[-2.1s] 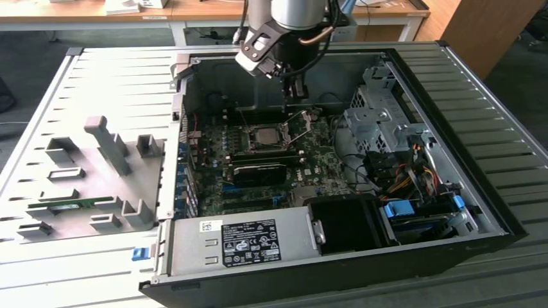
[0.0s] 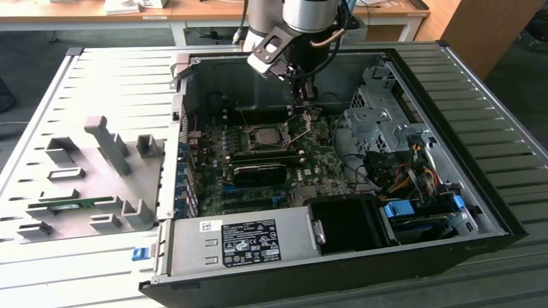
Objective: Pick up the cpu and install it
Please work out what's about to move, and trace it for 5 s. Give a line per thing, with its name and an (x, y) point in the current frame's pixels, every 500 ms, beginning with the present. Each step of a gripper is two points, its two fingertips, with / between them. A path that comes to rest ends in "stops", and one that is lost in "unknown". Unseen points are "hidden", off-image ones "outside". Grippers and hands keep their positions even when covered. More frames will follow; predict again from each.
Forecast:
gripper: (300, 117)/(300, 117) (302, 118)/(302, 117) (306, 118)/(306, 117) (308, 118)/(308, 117) (311, 118)/(311, 117) (313, 118)/(313, 118) (316, 119)/(316, 118) (318, 118)/(318, 118) stops

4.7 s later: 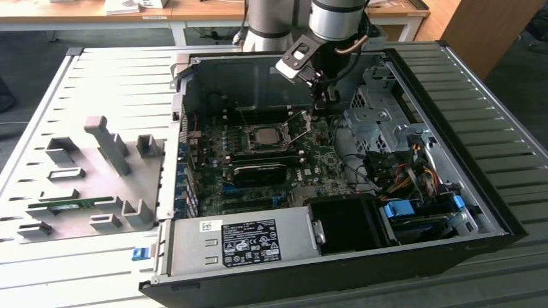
gripper: (319, 117)/(319, 117) (321, 119)/(321, 119) (322, 120)/(322, 120) (321, 123)/(321, 123) (321, 124)/(321, 124) (320, 123)/(320, 123) (319, 120)/(319, 120) (314, 120)/(314, 120) (308, 121)/(308, 121) (305, 121)/(304, 121) (303, 122)/(303, 122)

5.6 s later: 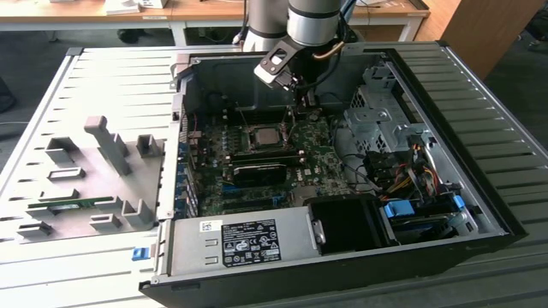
metal CPU socket load plate: (289, 124) (283, 127) (278, 130) (273, 134) (267, 137) stops
gripper: (302, 123)/(302, 122) (300, 123)/(300, 123) (296, 123)/(296, 123) (293, 124)/(293, 123) (291, 124)/(291, 124) (289, 124)/(289, 124) (286, 124)/(286, 124) (284, 125)/(284, 125) (281, 125)/(281, 125) (278, 126)/(278, 125) (275, 126)/(275, 126)

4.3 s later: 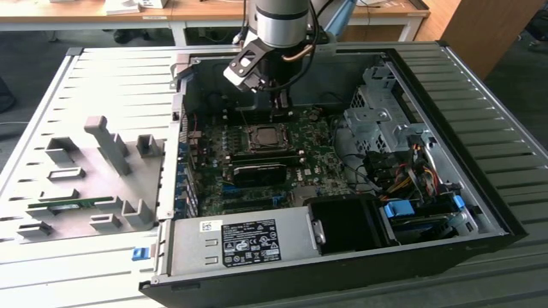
gripper: (279, 126)/(279, 125) (276, 126)/(276, 126) (274, 126)/(274, 126) (271, 127)/(271, 126) (269, 127)/(269, 127) (268, 127)/(268, 127) (268, 127)/(268, 127) (268, 126)/(268, 126) (268, 121)/(268, 121) (268, 116)/(268, 116) (268, 112)/(268, 112)

